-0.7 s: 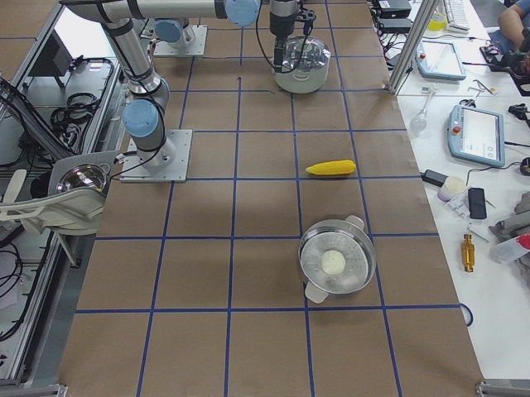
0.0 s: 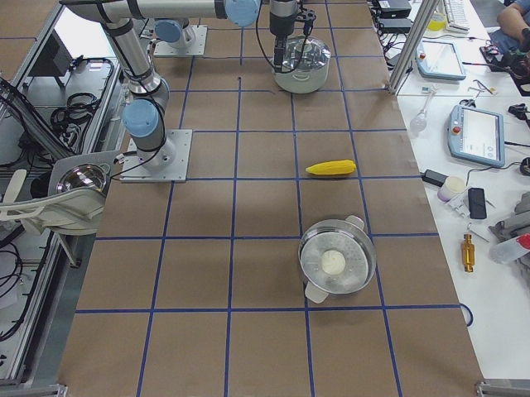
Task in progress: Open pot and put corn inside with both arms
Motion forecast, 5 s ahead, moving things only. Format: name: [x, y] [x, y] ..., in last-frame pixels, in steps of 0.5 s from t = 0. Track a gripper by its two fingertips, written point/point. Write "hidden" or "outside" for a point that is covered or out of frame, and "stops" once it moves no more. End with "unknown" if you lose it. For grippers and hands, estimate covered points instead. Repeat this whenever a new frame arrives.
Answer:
yellow corn cob: [332, 168] [332, 168] [332, 168] [332, 168] [332, 168] [332, 168] [332, 168] [332, 168] [332, 168] [333, 161] [337, 145]
glass pot lid: [302, 53] [302, 53] [302, 53] [302, 53] [302, 53] [302, 53] [302, 53] [302, 53] [302, 53] [303, 44] [303, 24]
right gripper: [278, 70]/[278, 65] [278, 70]/[278, 65] [279, 71]/[279, 65] [279, 72]/[279, 67] [280, 74]/[280, 68] [293, 96]/[293, 89] [314, 133]/[314, 126] [329, 157]/[328, 150] [335, 167]/[334, 159] [338, 166]/[337, 157] [340, 151]/[340, 142]

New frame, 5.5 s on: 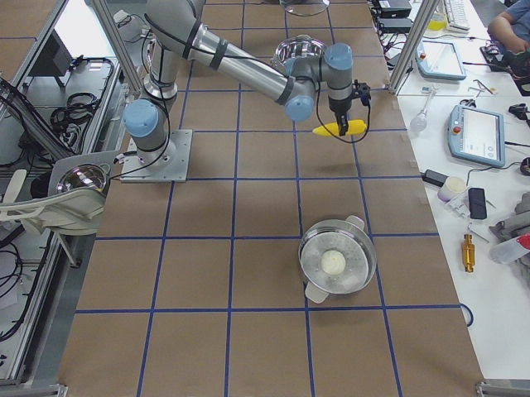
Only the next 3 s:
yellow corn cob: [340, 128] [325, 92] [310, 56] [305, 61] [304, 65] stops
glass pot lid: [304, 2] [299, 11] [293, 21] stops
right gripper: [343, 135]/[342, 126] [328, 98]/[327, 90] [313, 61]/[312, 54] [311, 54]/[310, 46] [314, 61]/[313, 54] [317, 72]/[317, 65] [307, 73]/[307, 66]

